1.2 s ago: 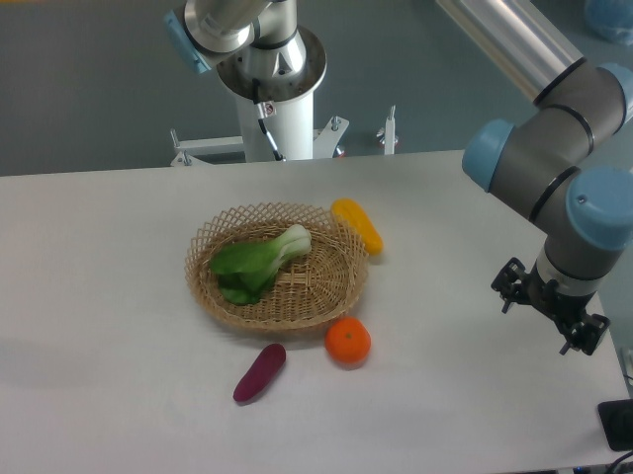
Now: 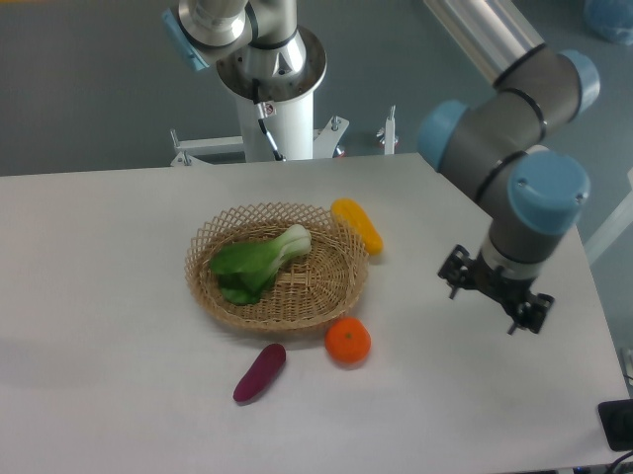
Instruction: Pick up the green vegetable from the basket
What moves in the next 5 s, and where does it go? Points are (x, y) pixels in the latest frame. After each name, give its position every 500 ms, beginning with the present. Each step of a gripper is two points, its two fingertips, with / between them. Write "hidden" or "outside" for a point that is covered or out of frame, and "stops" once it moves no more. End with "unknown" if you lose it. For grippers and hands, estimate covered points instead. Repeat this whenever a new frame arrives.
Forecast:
green bok choy: (257, 264) (257, 264) (257, 264) (257, 264) (257, 264) (257, 264) (277, 269) (297, 274) (330, 282) (377, 302) (425, 320)
gripper: (509, 328)/(455, 296) (441, 309)/(394, 274) (335, 283)/(297, 246) (298, 270)/(261, 234) (290, 269)/(255, 235) (285, 269)/(252, 235) (272, 257)/(268, 253) (290, 263)/(288, 261) (341, 272)/(337, 270) (393, 285)/(388, 282) (441, 309)/(435, 306)

